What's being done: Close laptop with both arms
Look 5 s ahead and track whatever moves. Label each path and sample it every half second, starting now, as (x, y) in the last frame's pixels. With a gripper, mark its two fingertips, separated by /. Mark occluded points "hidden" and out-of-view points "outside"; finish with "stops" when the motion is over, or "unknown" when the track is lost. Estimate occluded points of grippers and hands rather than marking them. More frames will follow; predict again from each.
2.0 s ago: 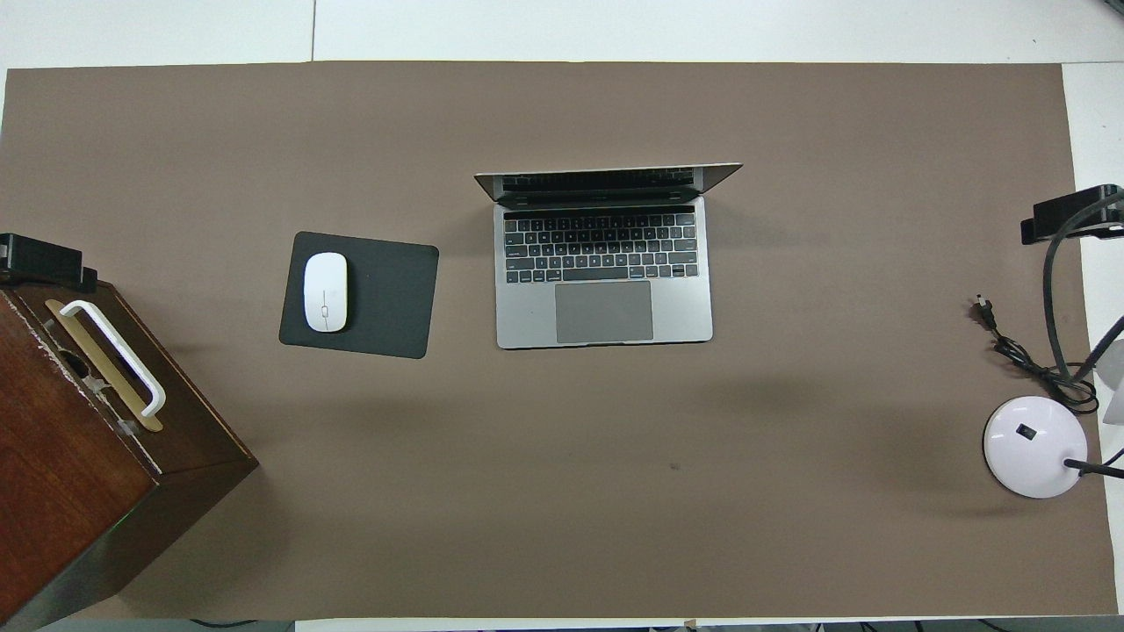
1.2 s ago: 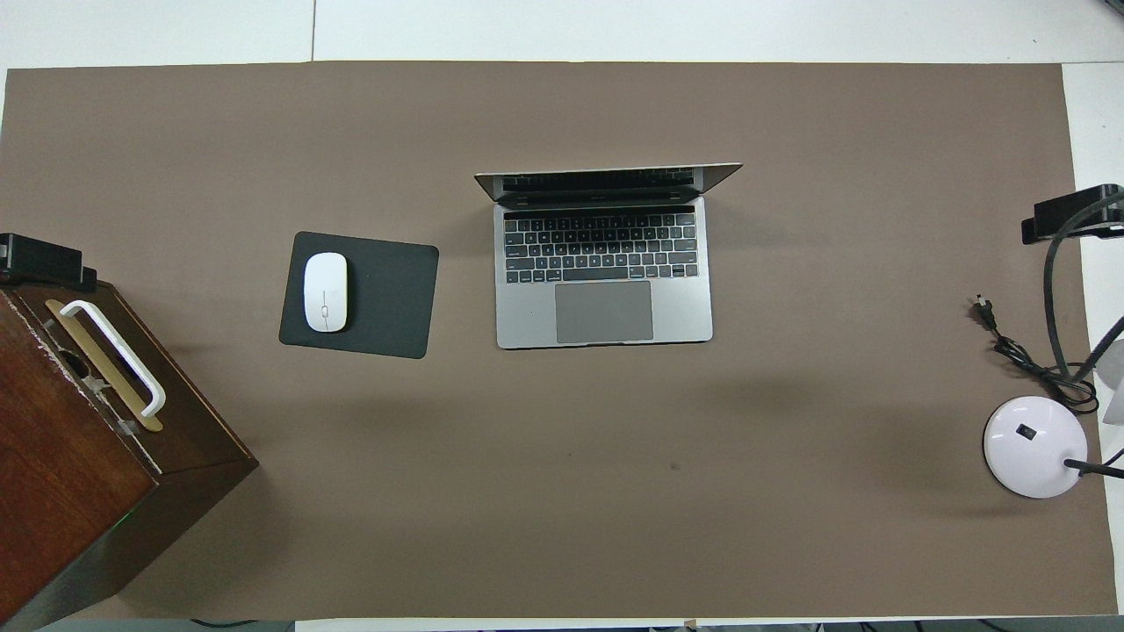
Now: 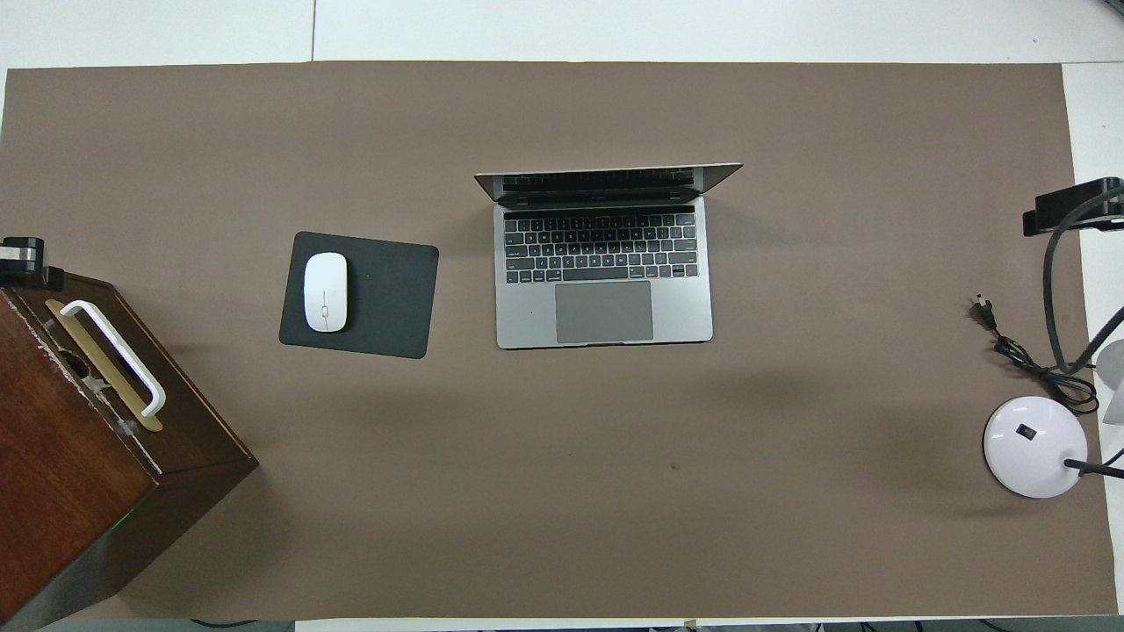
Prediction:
robot's left gripper: (51, 276)/(50, 276) (143, 233)/(143, 233) (254, 279)/(253, 278) (341, 294)/(340, 294) (417, 302)/(417, 302) (464, 303)/(464, 303) (498, 311)/(497, 310) (517, 324)/(516, 323) stops
robot's right gripper: outside/(1030, 222) outside/(1027, 214) (1038, 221)/(970, 212) (880, 217)/(879, 216) (763, 205)/(762, 205) (726, 174)/(725, 173) (732, 126)/(731, 126) (696, 104)/(695, 104) (653, 92)/(652, 92) (639, 78)/(638, 78) (632, 77)/(632, 77)

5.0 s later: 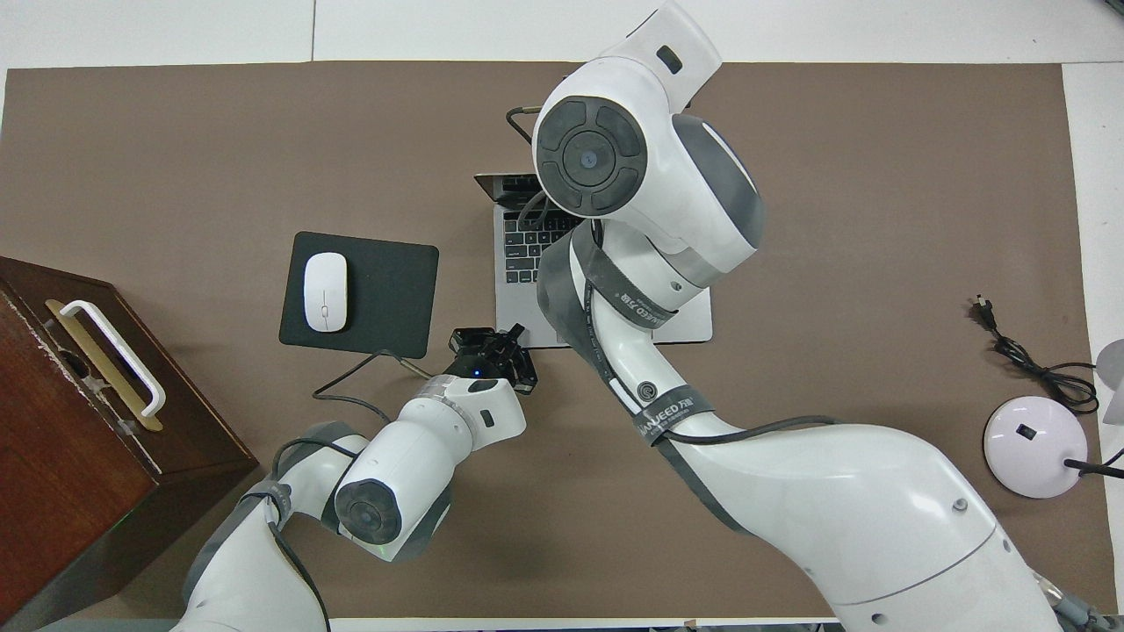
robot's right gripper: (632, 77)/(631, 77) (617, 86)/(616, 86) (612, 89)/(611, 89) (603, 102)/(602, 102) (591, 114)/(591, 114) (583, 126)/(582, 126) (577, 154)/(577, 154) (579, 170)/(579, 170) (571, 195)/(570, 195) (564, 210)/(563, 210) (564, 216)/(563, 216)

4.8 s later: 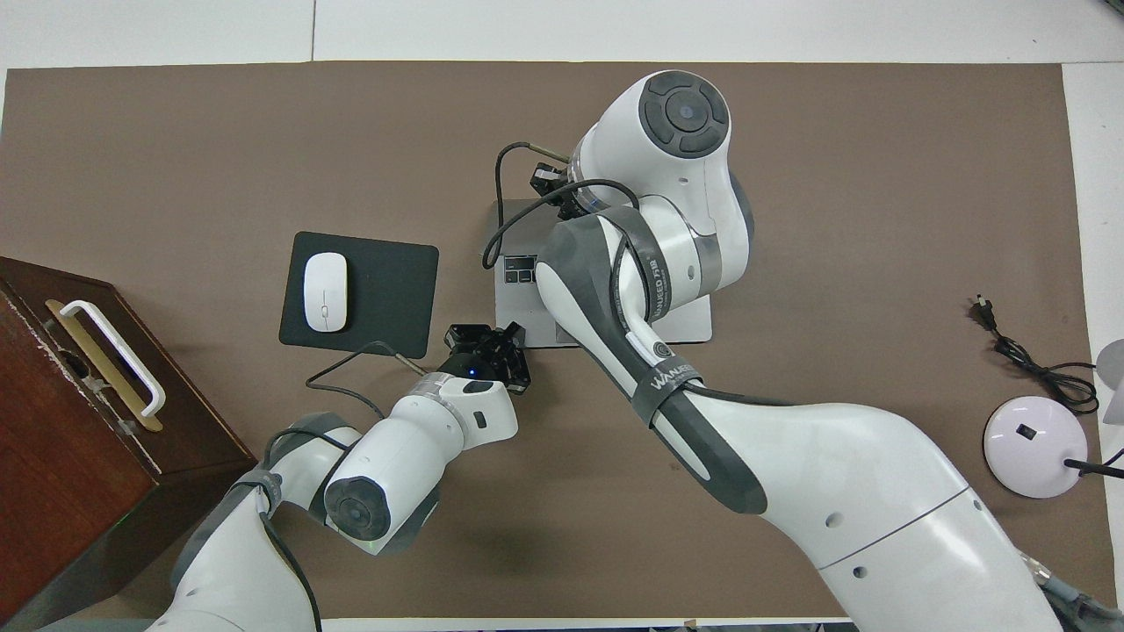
robot's left gripper: (514, 324)/(513, 323) (514, 324)/(513, 323) (514, 324)/(513, 323) (514, 324)/(513, 323) (514, 324)/(513, 323) (513, 324)/(513, 323) (510, 322)/(510, 322) (510, 322)/(510, 322) (507, 320)/(506, 320) (485, 322)/(485, 322) (473, 329)/(473, 329)
robot's right gripper: (565, 212)/(565, 212) (565, 231)/(565, 231) (573, 249)/(573, 249) (571, 263)/(571, 263) (573, 267)/(573, 267) (571, 268)/(571, 267) (572, 266)/(571, 266) (589, 262)/(588, 261) (630, 259)/(629, 259) (812, 230)/(811, 230) (1006, 210)/(1005, 210)

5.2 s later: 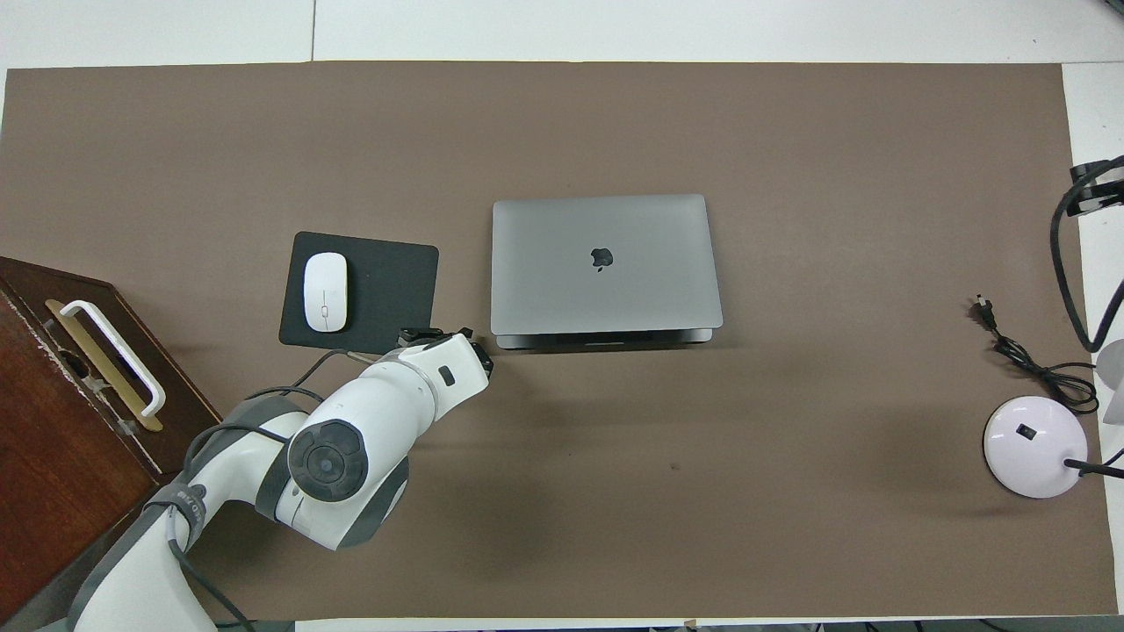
robot's left gripper: (467, 331)/(467, 331) (450, 311)/(450, 311) (375, 278)/(374, 278) (297, 259)/(297, 259) (177, 217)/(175, 217) (131, 219)/(60, 229) (96, 267)/outside (95, 279)/outside (85, 281)/outside (87, 282)/outside (93, 281)/outside
robot's right gripper: (1061, 204)/(1060, 204) outside/(1100, 183) outside/(1071, 188) outside/(1061, 188) outside/(1066, 188) outside/(1087, 201) outside/(1116, 206) outside/(1100, 217) outside/(1087, 222) stops

